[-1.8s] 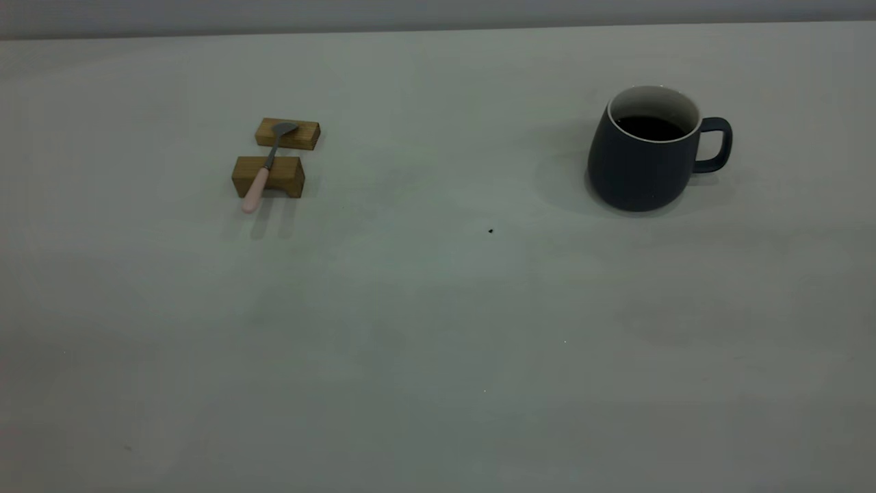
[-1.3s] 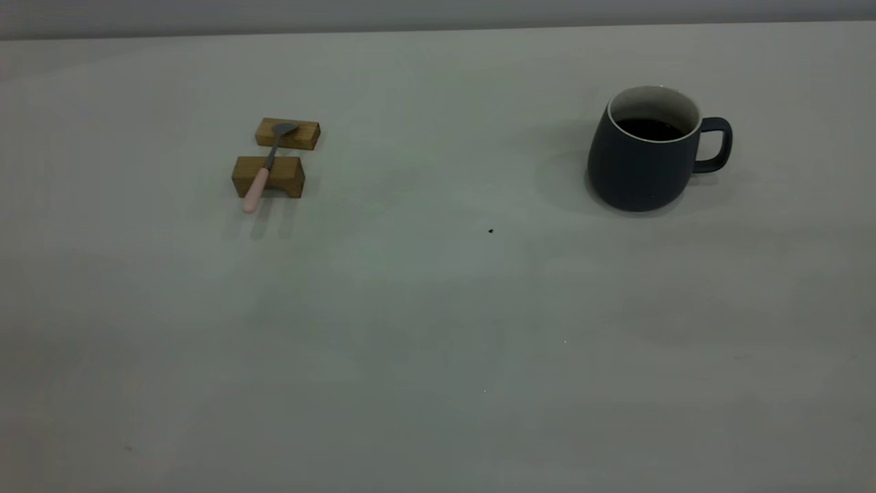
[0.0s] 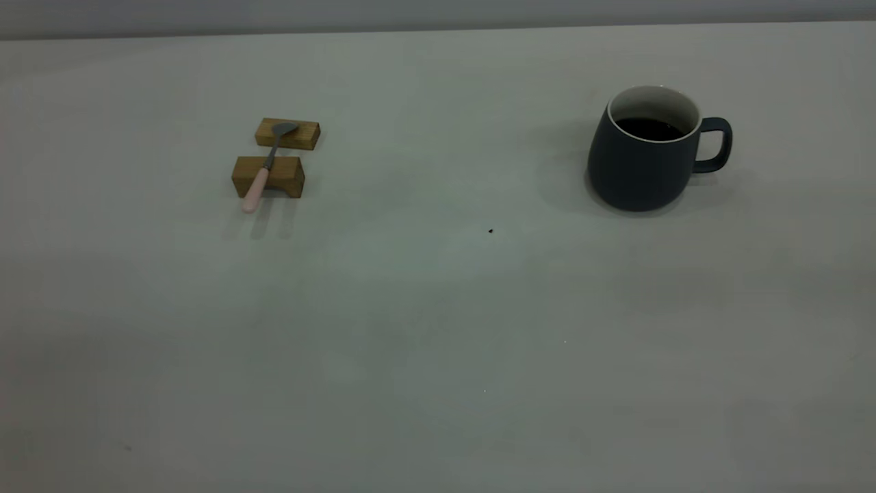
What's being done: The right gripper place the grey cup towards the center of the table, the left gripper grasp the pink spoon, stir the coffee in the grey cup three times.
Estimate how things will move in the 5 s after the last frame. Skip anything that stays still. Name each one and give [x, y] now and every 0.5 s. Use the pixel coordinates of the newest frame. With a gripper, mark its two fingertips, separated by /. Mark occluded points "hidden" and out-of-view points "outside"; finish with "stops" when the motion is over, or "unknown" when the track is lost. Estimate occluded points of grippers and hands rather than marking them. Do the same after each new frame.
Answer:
dark grey cup of coffee: [653, 149] [653, 149] [653, 149] [653, 149] [627, 147] [578, 143] [490, 150] [448, 153] stops
robot's right gripper: outside outside [829, 84]/[860, 54] [767, 122]/[761, 94] [718, 145]/[710, 117] [629, 151]/[623, 122] [523, 149]/[520, 116] [521, 120]/[521, 94] outside outside outside

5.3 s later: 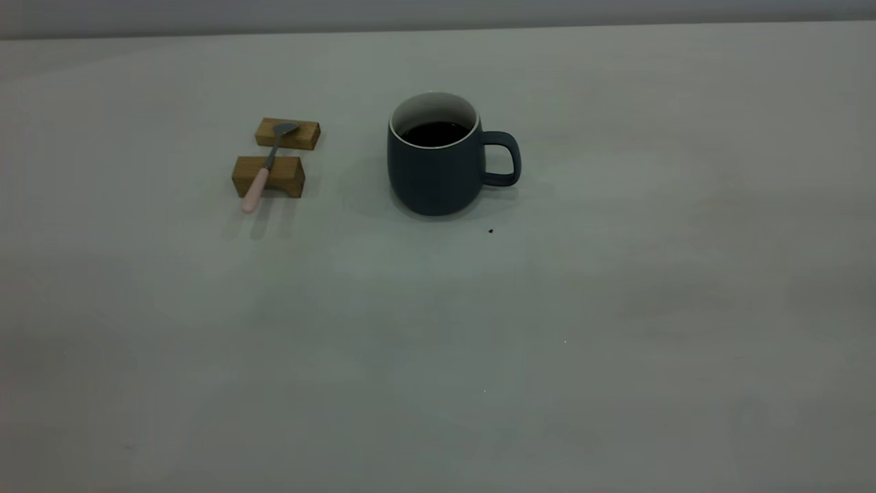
pink-handled spoon: [268, 167] [268, 167] [268, 167] [268, 167] [268, 167] [268, 167] [268, 167] [268, 167] [267, 167] [273, 137] [359, 82]
robot's left gripper: outside outside outside outside outside outside [176, 131]/[239, 125] [226, 175]/[282, 170] [246, 205]/[297, 201] [270, 167]/[280, 166] [394, 57]/[402, 47]

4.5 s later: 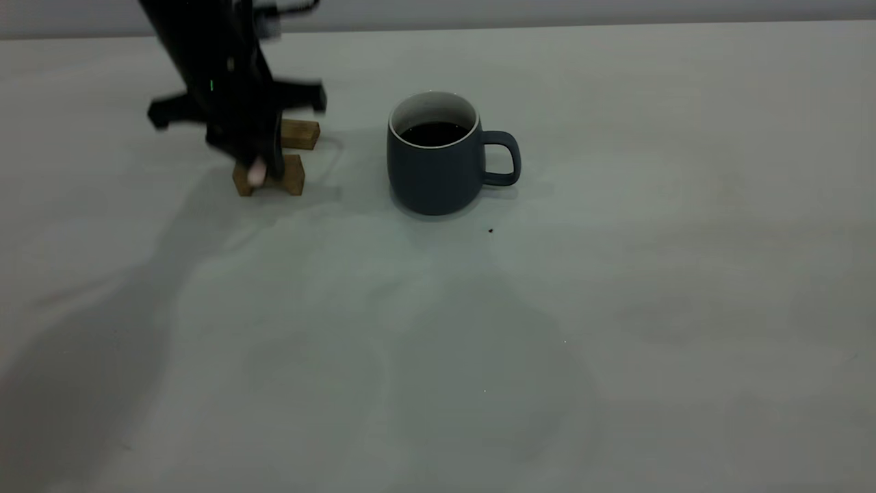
pink-handled spoon: [270, 140] [355, 85] [441, 30] [460, 78] [438, 100] [447, 105] [443, 122] [453, 99] [458, 120] [439, 105] [468, 107]
robot's left gripper: [269, 173]/[279, 172] [388, 61]/[397, 51] outside [510, 45]/[508, 40] [475, 92]/[473, 87] [503, 86]/[499, 81] [481, 109]/[479, 105] [496, 79]/[492, 74] [501, 108]/[500, 103] [478, 83]/[475, 78] [514, 91]/[512, 86]

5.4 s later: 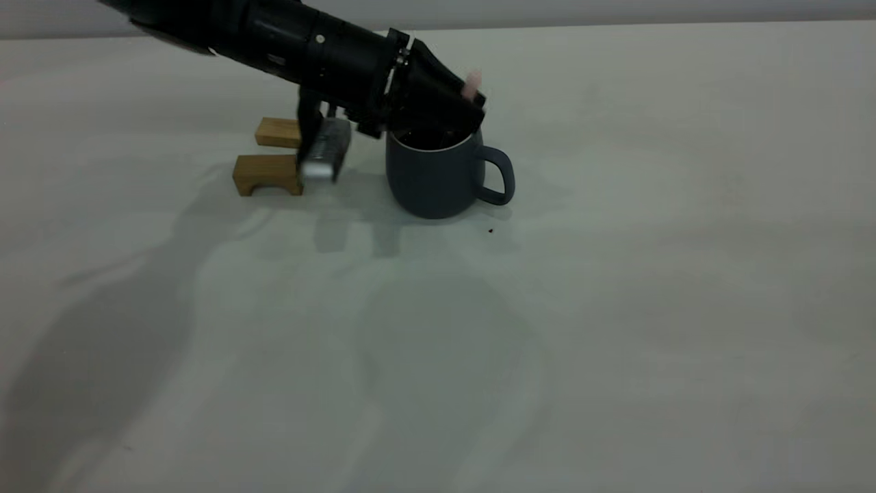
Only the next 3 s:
robot's left gripper: [479, 123]/[480, 108] [406, 111]/[451, 52] outside outside outside outside outside

